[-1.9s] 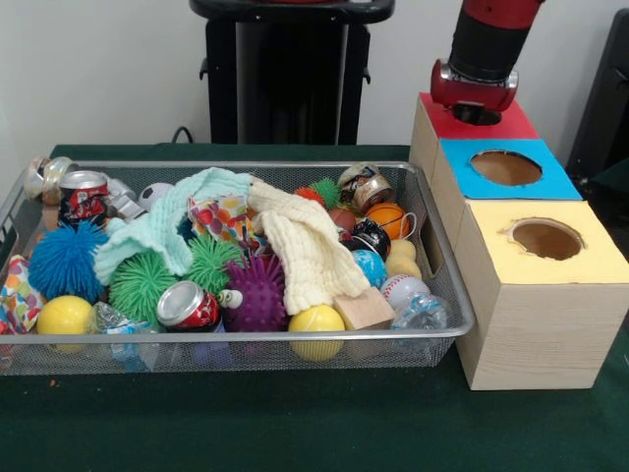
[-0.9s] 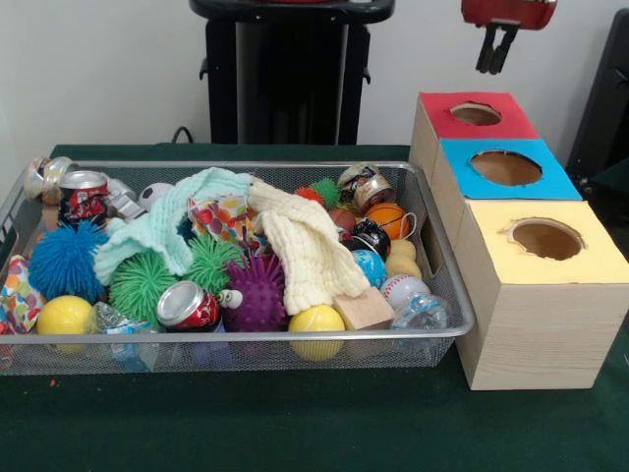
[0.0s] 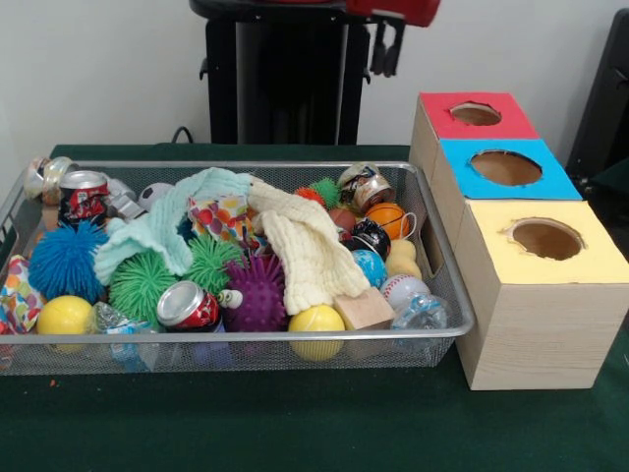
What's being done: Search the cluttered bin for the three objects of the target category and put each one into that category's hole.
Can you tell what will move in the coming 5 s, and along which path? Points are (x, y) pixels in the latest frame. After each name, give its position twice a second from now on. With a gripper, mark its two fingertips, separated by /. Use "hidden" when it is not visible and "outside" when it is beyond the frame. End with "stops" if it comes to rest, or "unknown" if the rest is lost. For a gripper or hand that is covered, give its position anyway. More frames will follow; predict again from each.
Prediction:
gripper: (379, 74)/(379, 74) (319, 86)/(319, 86) (335, 123)/(302, 119) (351, 142)/(318, 140) (358, 175)/(327, 174) (357, 195)/(326, 194) (339, 207)/(307, 207) (331, 222)/(299, 222) (327, 226)/(296, 227) (320, 235)/(320, 235) (314, 227)/(314, 227)

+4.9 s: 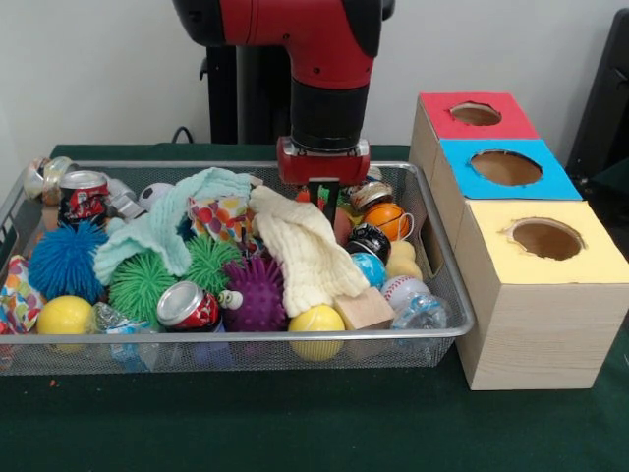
cream knitted cloth: (307, 250) (300, 250) (305, 251) (305, 251) (305, 251) (305, 251) (306, 251) (309, 250) (320, 248) stops
gripper: (317, 231)/(317, 231) (289, 201)/(289, 201) (265, 203)/(265, 203) (256, 213)/(256, 213) (280, 210)/(243, 210) (281, 195)/(243, 196) (275, 191)/(240, 193) (293, 210)/(262, 214) (319, 231)/(292, 237) (306, 240)/(303, 241) (302, 233)/(298, 234)

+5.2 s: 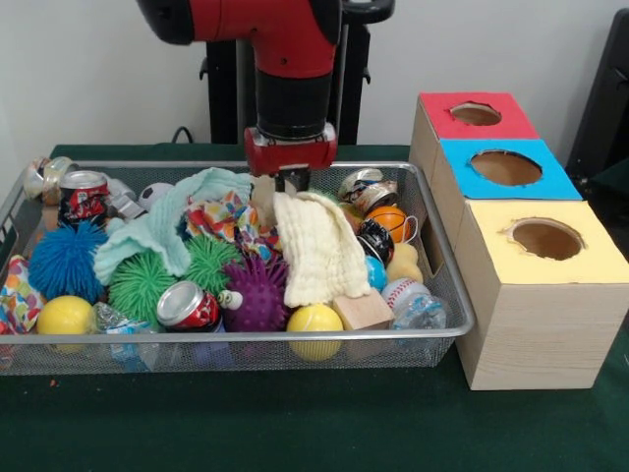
cream knitted cloth: (316, 244) (294, 234) (292, 242) (283, 244) (243, 230) (206, 226) (199, 231) (204, 236) (201, 236) (201, 233) (200, 230)
mint knitted cloth: (167, 222) (160, 225) (159, 226) (156, 229) (157, 226) (163, 223) stops
colourful spotted cloth: (234, 224) (214, 223) (209, 235) (199, 240) (179, 250) (158, 264) (165, 273) (178, 275) stops
orange and green spiky toy: (318, 204) (294, 183) (298, 200) (286, 198) (225, 175) (188, 179) hidden hidden hidden hidden hidden
gripper: (289, 217)/(286, 217) (257, 196)/(253, 196) (259, 216)/(255, 216) (253, 226)/(249, 227) (198, 209)/(194, 210) (149, 204)/(145, 205) (144, 217)/(140, 218) (173, 235)/(146, 242) (174, 235)/(138, 244) (176, 218)/(142, 227) (211, 161)/(178, 168)

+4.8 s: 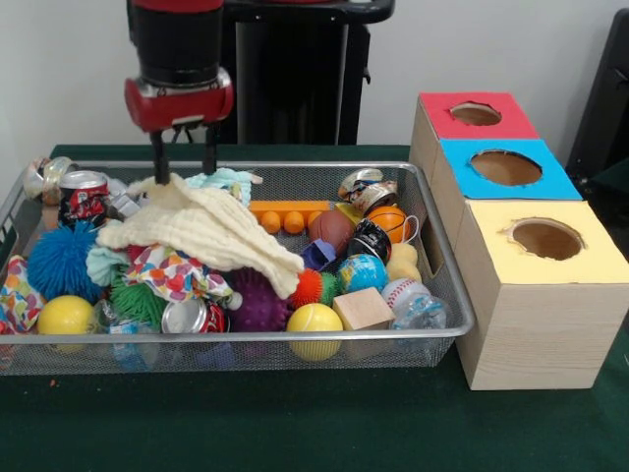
crushed gold can: (369, 191) (369, 191) (369, 191) (369, 191) (369, 191) (368, 191) (360, 197) (351, 205) (342, 208) (335, 209) (332, 209)
small brown football: (331, 232) (331, 232) (331, 232) (331, 232) (331, 232) (331, 232) (330, 232) (316, 234) (309, 236) (305, 237) (304, 237)
crushed black can: (370, 242) (370, 242) (370, 242) (370, 242) (370, 242) (369, 242) (368, 244) (360, 247) stops
gripper: (200, 178)/(166, 186) (247, 123)/(215, 129) (298, 115)/(270, 122) (342, 132)/(316, 139) (376, 144)/(351, 151) (391, 161)/(365, 167) (388, 181)/(361, 187) (376, 196)/(347, 200) (381, 210)/(350, 214) (395, 214)/(363, 217) (411, 214)/(379, 218)

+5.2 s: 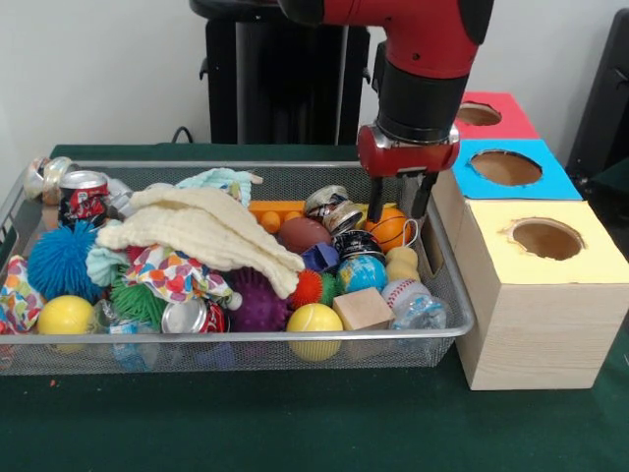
yellow plush duck: (402, 267) (401, 268) (401, 268) (401, 268) (401, 268) (402, 266) (403, 262) (402, 261) (402, 262) (394, 246) (387, 191)
small orange basketball: (387, 230) (387, 231) (386, 230) (387, 229) (386, 228) (383, 227) (379, 226) (373, 221) (371, 220) (380, 220) (384, 221)
small brown football: (304, 237) (296, 238) (288, 240) stops
crushed black can: (356, 250) (344, 248) (340, 245) (342, 246) (343, 247) (334, 245) stops
gripper: (408, 218)/(377, 222) (400, 244)/(370, 248) (391, 249)/(361, 253) (401, 235)/(371, 238) (409, 226)/(378, 229) (397, 248)/(368, 252) (390, 256)/(361, 259) (385, 256)/(371, 258) (379, 256)/(379, 256) (386, 231)/(386, 231) (382, 155)/(382, 155)

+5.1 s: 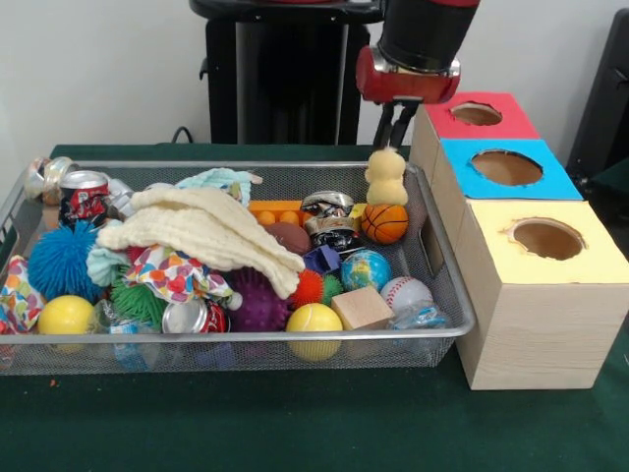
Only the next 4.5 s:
yellow plush duck: (386, 178) (394, 156) (408, 115) (428, 86) (453, 78) (457, 81) (455, 82) (457, 74) (469, 61) (493, 57)
gripper: (382, 152)/(382, 152) (388, 133)/(388, 133) (406, 85)/(406, 85) (436, 59)/(436, 59) (463, 66)/(463, 66) (465, 71)/(465, 71) (463, 76)/(463, 76) (462, 53)/(462, 53) (475, 32)/(475, 32) (502, 28)/(502, 28)

